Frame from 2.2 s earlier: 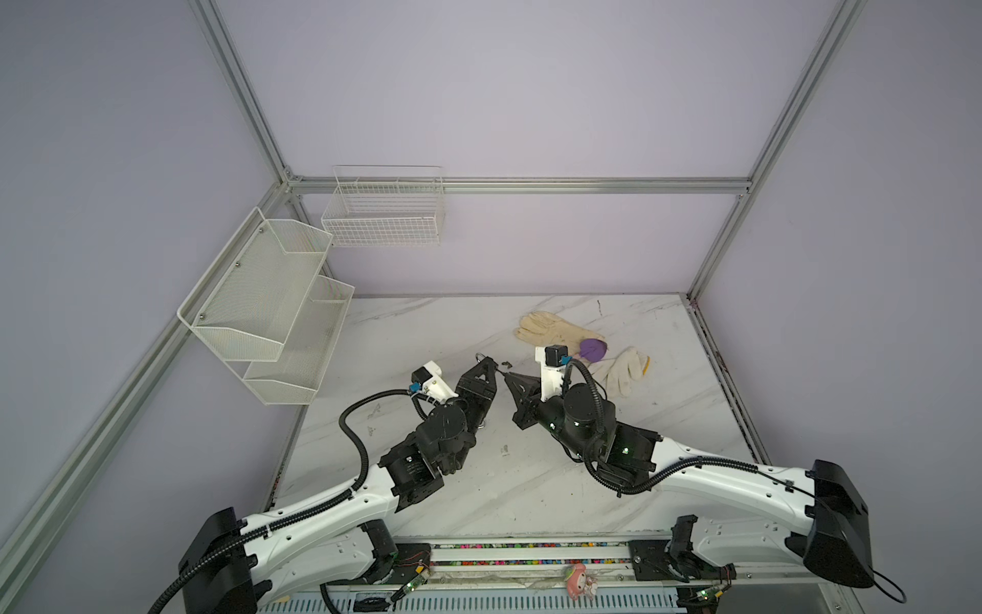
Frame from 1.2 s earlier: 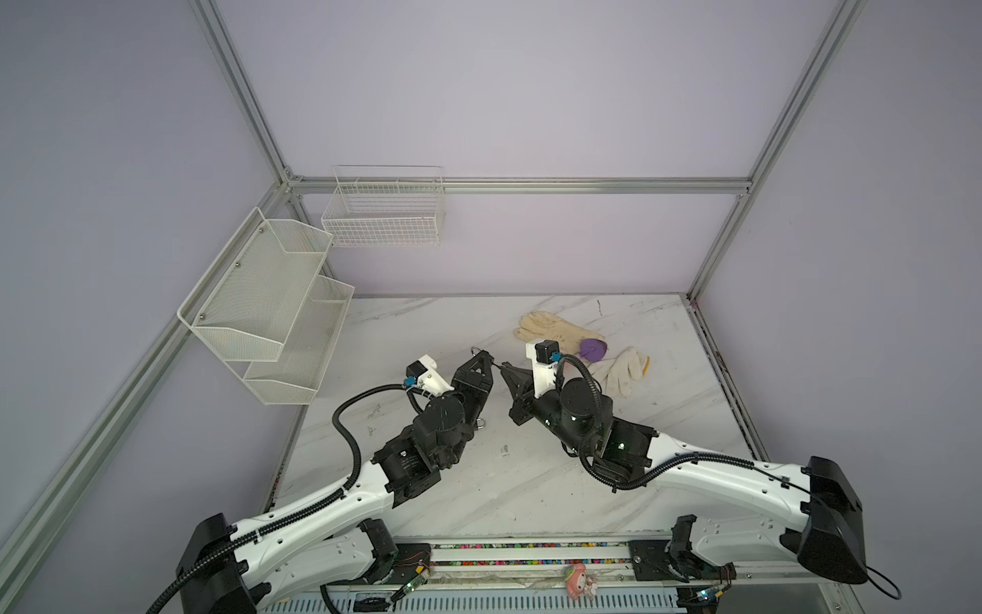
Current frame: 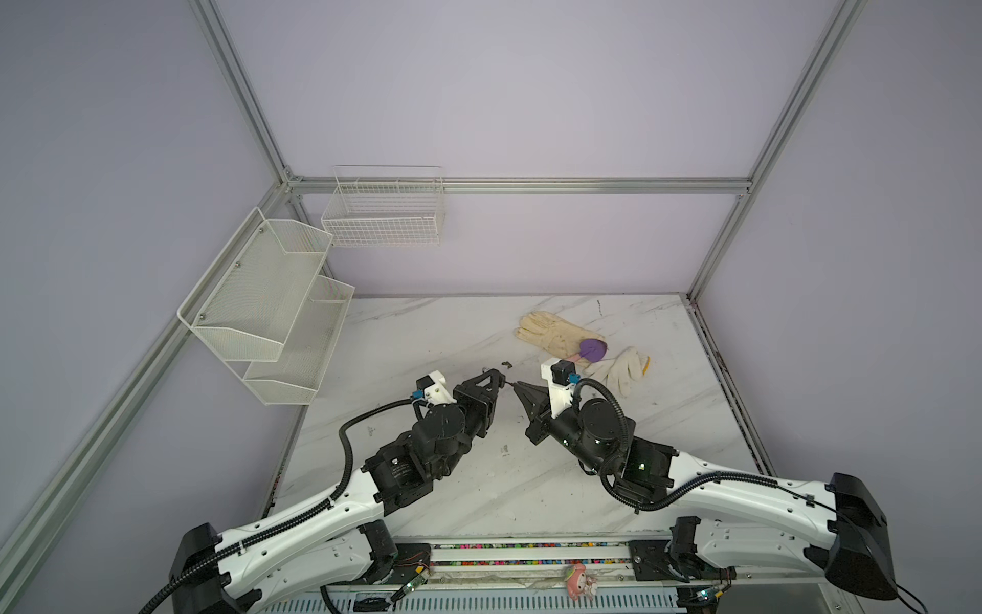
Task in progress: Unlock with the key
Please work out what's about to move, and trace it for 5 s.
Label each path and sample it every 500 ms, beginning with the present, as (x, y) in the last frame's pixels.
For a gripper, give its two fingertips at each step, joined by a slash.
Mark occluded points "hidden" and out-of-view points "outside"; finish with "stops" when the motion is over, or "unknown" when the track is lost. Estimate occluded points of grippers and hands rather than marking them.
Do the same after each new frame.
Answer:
small dark padlock: (496, 373) (492, 373) (492, 372) (496, 370) (499, 368) (500, 368) (502, 367) (501, 363) (497, 356) (491, 351) (487, 345)
small key: (509, 382) (506, 383) (508, 382) (512, 377) (513, 376) (513, 377) (513, 376) (513, 371) (511, 366) (505, 361) (502, 355)
robot's right gripper: (517, 385)/(518, 384) (517, 391)/(519, 391) (513, 389)/(514, 389) (517, 383)/(518, 382) (519, 384)/(520, 384) (519, 382)/(520, 381) (519, 381)/(520, 380) (517, 377)/(518, 376) (515, 374)/(516, 373) (510, 366)/(511, 365) (504, 366)/(505, 366)

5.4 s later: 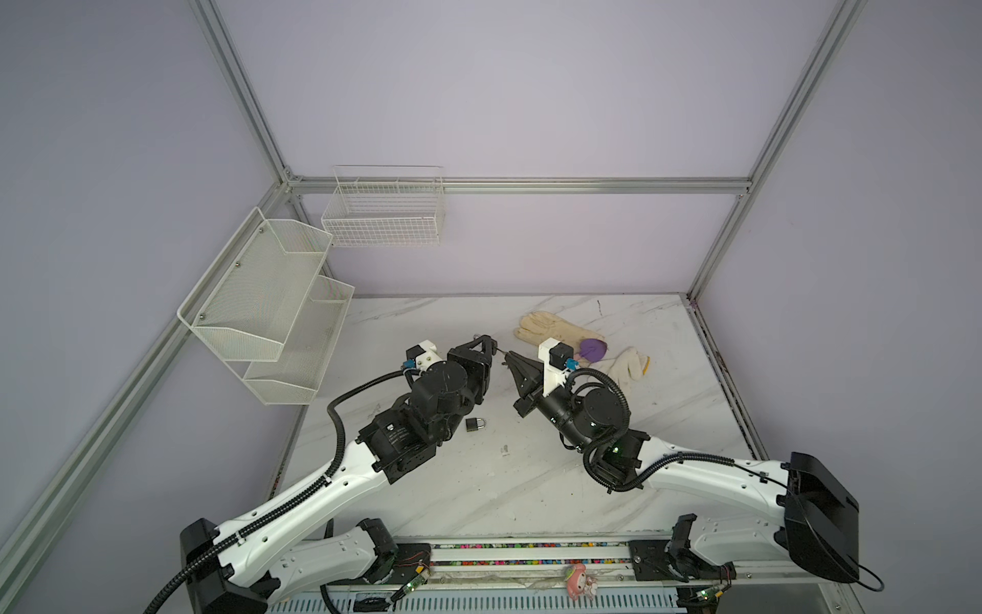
robot's right gripper: (504, 359)/(505, 358) (500, 364)/(502, 363) (500, 365)/(501, 364) (507, 371)/(508, 370) (503, 362)/(505, 361) (499, 360)/(500, 359) (509, 371)/(510, 370) (513, 373)/(515, 372) (519, 375)/(520, 374) (514, 365)/(516, 365) (508, 362)/(509, 361)

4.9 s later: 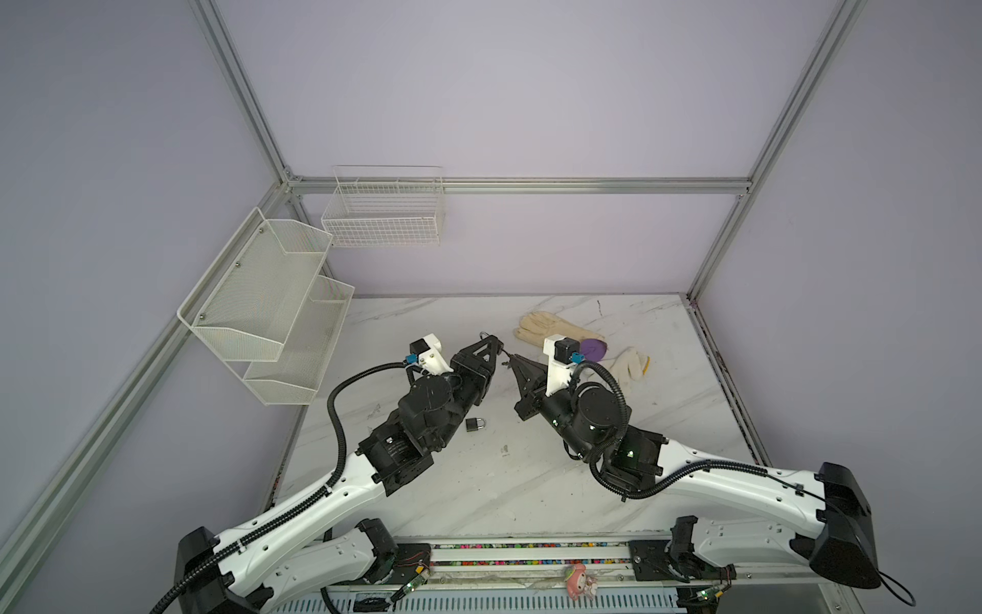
small key: (505, 353) (499, 367) (494, 376) (502, 362) (505, 360) (505, 357) (507, 351) (502, 350) (501, 355) (506, 362) (509, 362)
robot's left gripper: (494, 348)/(496, 340) (474, 353)/(477, 345) (480, 353)/(483, 345) (488, 356)/(491, 348) (493, 355)/(495, 346) (494, 352)/(496, 344) (499, 347)/(502, 339) (491, 345)/(495, 337) (492, 347)/(495, 338) (493, 351)/(495, 343) (500, 350)/(501, 342)

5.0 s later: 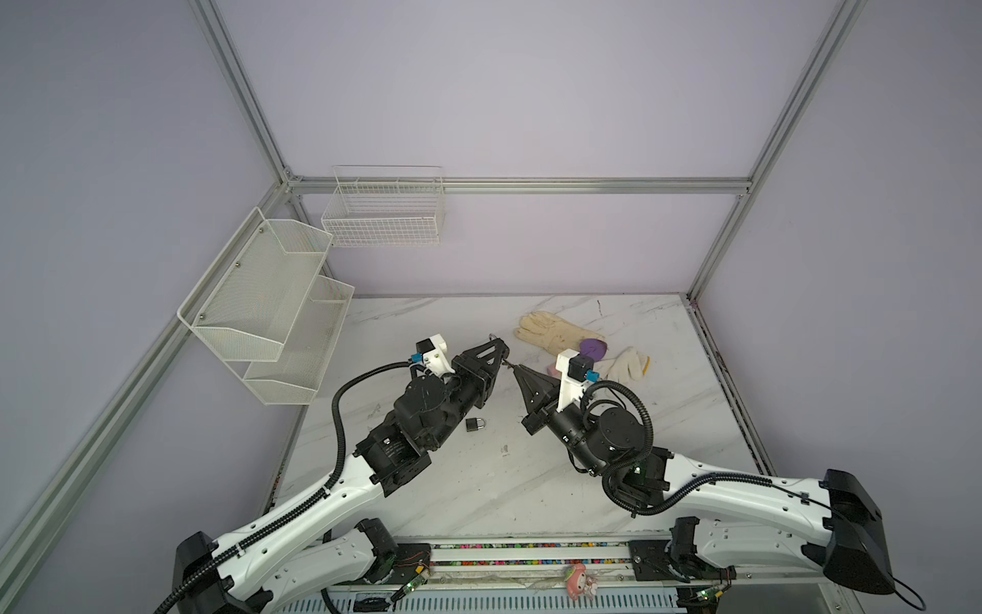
small key: (509, 362) (516, 356) (513, 358) (515, 357) (518, 356) (517, 352) (516, 344) (516, 340) (514, 346) (511, 356) (514, 356)
robot's right gripper: (517, 369)/(518, 368) (523, 365)/(524, 364) (519, 365)/(521, 364) (519, 364)/(520, 364) (522, 361)/(523, 360) (523, 360)/(524, 359) (514, 346)/(516, 346) (517, 343)/(518, 343) (517, 349)/(518, 349) (515, 361)/(516, 361) (516, 362)/(517, 361)

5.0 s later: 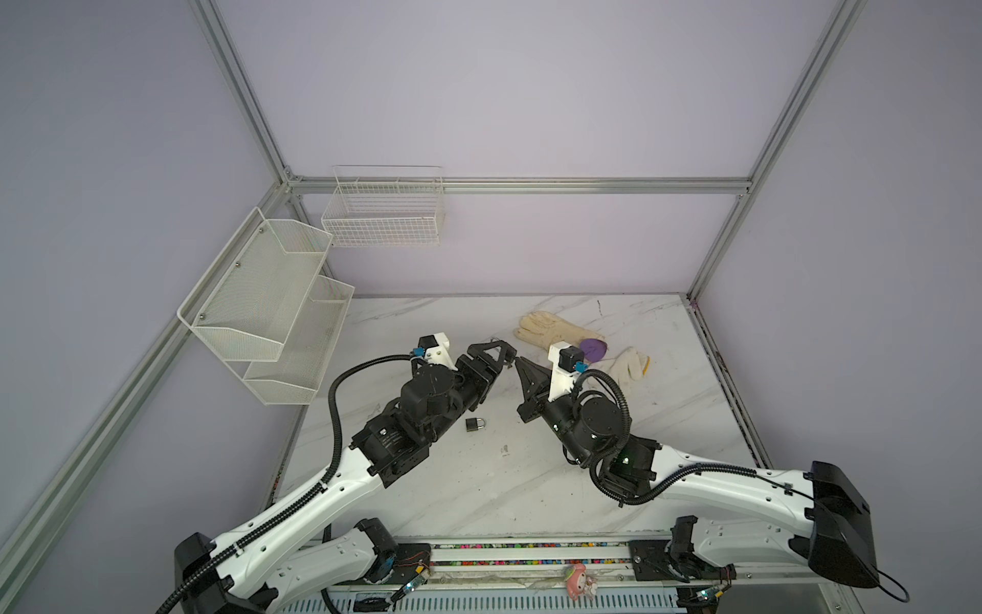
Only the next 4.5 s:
small dark padlock: (503, 345) (507, 345) (501, 343) (490, 343) (505, 367) (506, 365) (508, 364) (513, 364) (532, 371) hidden
robot's left gripper: (494, 364)/(505, 343) (506, 358)/(516, 341) (507, 354)/(512, 344) (480, 348)/(490, 345) (503, 368)/(514, 375) (503, 360)/(514, 368) (505, 359)/(516, 367) (503, 357)/(515, 365) (522, 372)/(533, 373) (522, 401)/(532, 399)
robot's right gripper: (516, 362)/(517, 361) (513, 365)/(514, 364) (514, 364)/(515, 363) (517, 349)/(547, 336) (492, 351)/(528, 337) (502, 350)/(538, 337) (507, 347)/(544, 333) (520, 347)/(557, 333) (575, 337)/(616, 334) (586, 340)/(625, 343)

